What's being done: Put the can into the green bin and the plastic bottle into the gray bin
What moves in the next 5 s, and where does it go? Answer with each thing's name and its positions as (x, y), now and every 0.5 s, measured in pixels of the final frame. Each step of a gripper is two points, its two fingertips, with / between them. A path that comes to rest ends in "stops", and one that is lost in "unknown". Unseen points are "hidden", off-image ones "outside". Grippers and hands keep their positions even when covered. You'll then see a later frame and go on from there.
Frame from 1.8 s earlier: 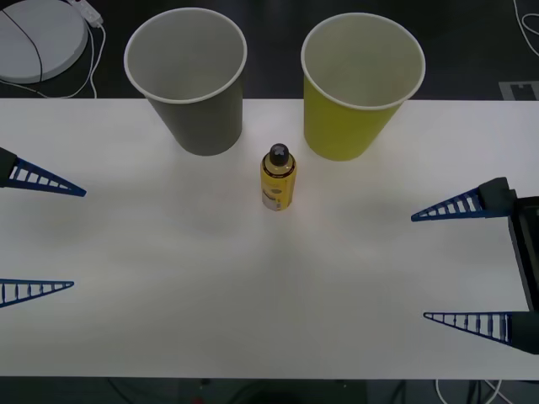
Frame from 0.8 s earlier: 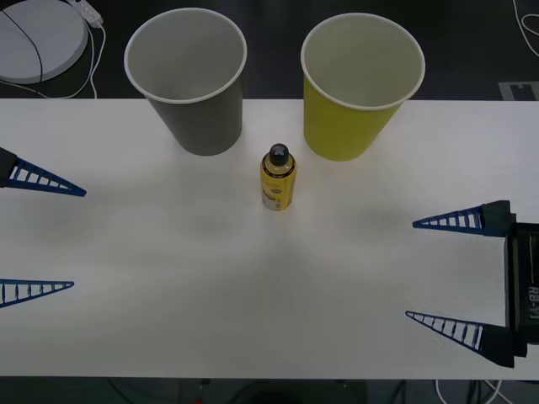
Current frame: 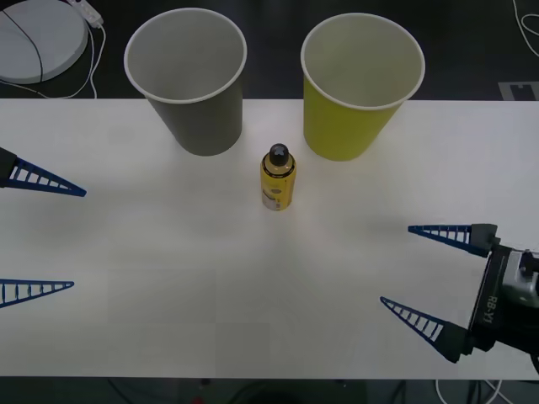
robot's right gripper: (386, 300)/(410, 233) (360, 282)/(392, 226) (343, 265)/(377, 216) (325, 251)/(362, 207) (303, 235)/(344, 196) (284, 221)/(327, 187) (278, 205)/(321, 174) (258, 194)/(300, 163) (249, 188)/(289, 157) (254, 182)/(280, 162) (262, 177)/(271, 170)

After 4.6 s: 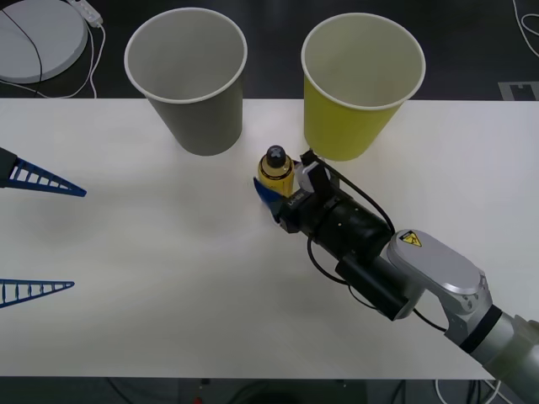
yellow plastic bottle with black cap: (275, 181) (277, 184) (290, 184) (317, 191) (339, 194) (344, 185) (346, 178) (346, 173) (351, 163) (357, 150) (359, 130)
robot's right gripper: (257, 180)/(276, 165) (262, 177)/(271, 170) (274, 180)/(281, 173) (304, 187)/(311, 179) (324, 191)/(331, 182) (327, 181)/(335, 171) (327, 175)/(334, 165) (325, 171)/(333, 161) (325, 166)/(333, 156) (336, 152)/(344, 142) (334, 137)/(341, 125)

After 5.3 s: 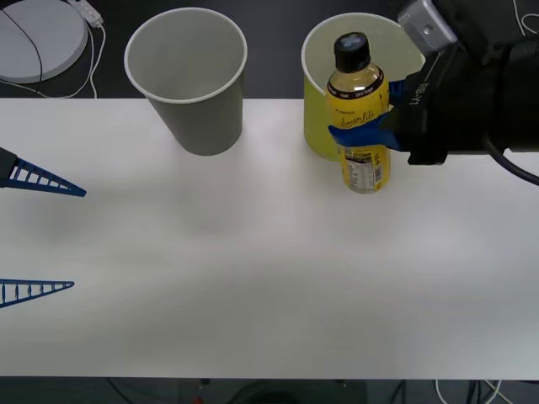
yellow plastic bottle with black cap: (359, 116) (356, 82) (338, 53) (303, 36) (265, 22) (230, 16) (202, 16) (183, 14) (183, 25) (199, 85) (194, 84)
robot's right gripper: (335, 122)/(343, 110) (343, 96)/(350, 82) (316, 61)/(324, 48) (275, 31)/(284, 19) (242, 18)/(251, 7) (207, 6)/outside (178, 8)/outside (158, 3)/outside (155, 6)/outside (134, 16)/outside (137, 15)/outside

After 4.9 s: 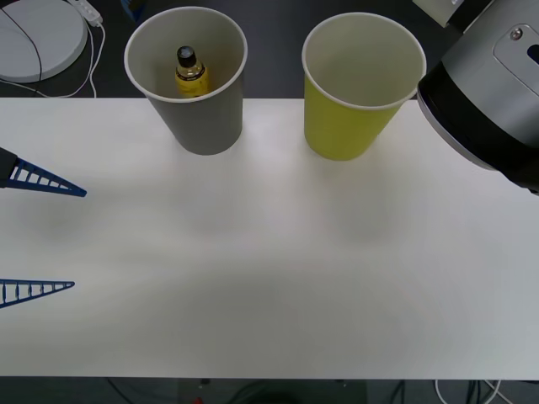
robot's right gripper: (135, 15)/outside (148, 23)/outside (172, 37)/outside (207, 63)/(246, 12) (254, 105)/(284, 47) (297, 149)/(315, 82) (333, 193)/(343, 119) (361, 230)/(361, 149) (396, 257)/(389, 173) (423, 274)/(416, 189) (441, 263)/(435, 183)

